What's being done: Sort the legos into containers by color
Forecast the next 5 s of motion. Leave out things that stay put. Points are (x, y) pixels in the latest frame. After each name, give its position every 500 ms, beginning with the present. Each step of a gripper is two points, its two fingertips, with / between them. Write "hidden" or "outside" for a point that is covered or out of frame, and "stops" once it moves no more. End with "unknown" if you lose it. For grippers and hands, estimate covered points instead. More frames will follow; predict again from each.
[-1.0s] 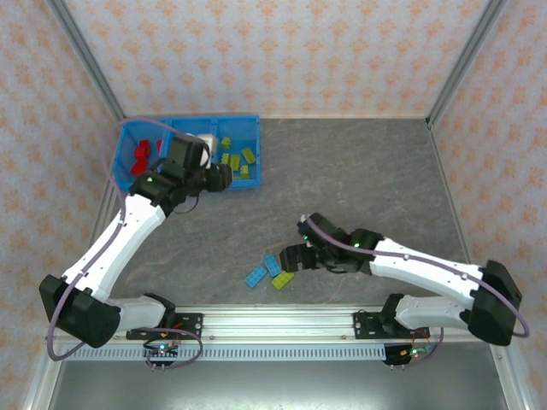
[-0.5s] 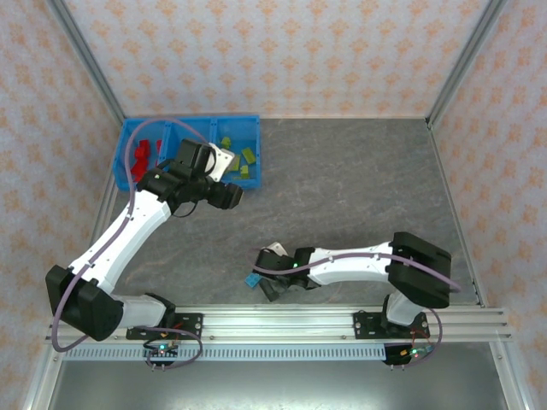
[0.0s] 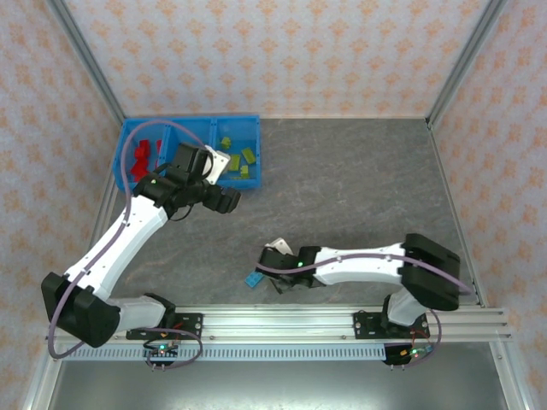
long green lego brick: hidden (258, 193) hidden hidden hidden (240, 167) stops
blue lego brick: (256, 276) (256, 276) (256, 276) (256, 276) (256, 276) (256, 276) hidden hidden hidden hidden (178, 164)
robot's left gripper: (206, 182)/(234, 196) (178, 174)/(212, 186) (151, 172)/(188, 179) (152, 172)/(189, 179) (211, 191)/(241, 206) (248, 266)/(269, 280) (254, 276)/(261, 280) (232, 222)/(241, 223) (179, 151)/(187, 149) (177, 151)/(191, 148) (212, 159)/(228, 158)
robot's right gripper: (280, 277)/(294, 268) (253, 187)/(269, 179) (226, 163)/(245, 150) (241, 167)/(265, 151) (283, 213)/(311, 198) (301, 226)/(330, 215) (304, 229)/(333, 219) (288, 236)/(313, 226) (284, 231)/(310, 224) (292, 236)/(318, 232) (277, 254)/(305, 246)

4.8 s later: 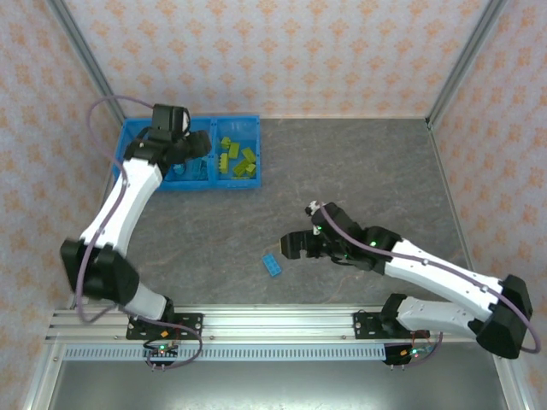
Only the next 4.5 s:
blue lego brick: (272, 265) (272, 265) (270, 261) (242, 207) (202, 154) hidden (189, 175) stops
robot's left gripper: (190, 147)/(204, 142) (201, 203)/(224, 204) (204, 220)/(232, 224) (190, 196)/(218, 200) (154, 198)/(189, 199) (156, 199)/(191, 200) (163, 196)/(196, 192) (146, 212)/(179, 206) (150, 202)/(180, 195) (165, 194)/(194, 191)
robot's right gripper: (285, 243)/(313, 238) (266, 262)/(288, 253) (266, 261)/(274, 257) (245, 209)/(253, 208) (202, 154)/(210, 152) (189, 155)/(201, 150) (200, 154)/(216, 148) (313, 176)/(343, 173) (388, 199)/(418, 211) (377, 190)/(406, 200)

